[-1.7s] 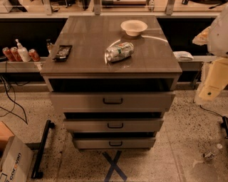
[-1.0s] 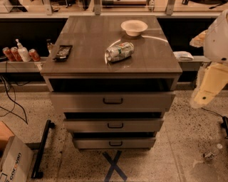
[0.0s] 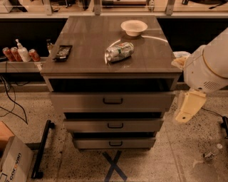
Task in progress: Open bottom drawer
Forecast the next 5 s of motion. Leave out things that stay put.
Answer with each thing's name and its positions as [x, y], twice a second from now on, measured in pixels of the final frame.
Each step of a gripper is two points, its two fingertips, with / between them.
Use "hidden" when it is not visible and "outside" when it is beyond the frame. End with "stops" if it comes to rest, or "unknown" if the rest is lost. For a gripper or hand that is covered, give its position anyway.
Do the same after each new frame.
white gripper with yellow fingers: [172, 63]/[176, 122] [172, 66]/[177, 124] [168, 70]/[173, 127] [162, 77]/[167, 132] [156, 88]/[161, 141] [155, 100]/[153, 149] [153, 105]/[147, 152] [150, 109]/[143, 155] [146, 118]/[139, 160] [141, 127]/[134, 165] [139, 130]/[131, 167]

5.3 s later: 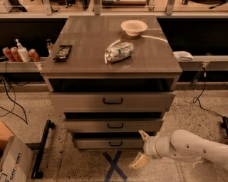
white gripper with yellow fingers: [139, 131]/[130, 166] [139, 134]/[128, 166] [139, 137]/[126, 166] [139, 138]/[127, 164] [140, 138]/[128, 161] [139, 135]/[128, 157] [139, 132]/[128, 152] [139, 132]/[128, 150] [138, 134]/[126, 152] [135, 136]/[126, 151] [130, 141]/[127, 148]

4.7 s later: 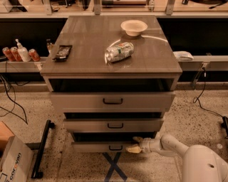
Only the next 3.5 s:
grey drawer with black handle: [114, 144] [114, 147] [114, 149] [114, 150] [114, 150] [114, 151] [114, 153] [114, 155]
white gripper with yellow fingers: [133, 138]/[126, 149] [129, 143]/[127, 147] [128, 141]/[125, 149] [132, 138]/[123, 154] [136, 141]/[126, 163] [137, 149]/[128, 169] [134, 157]/[129, 169] [132, 163]/[130, 169]

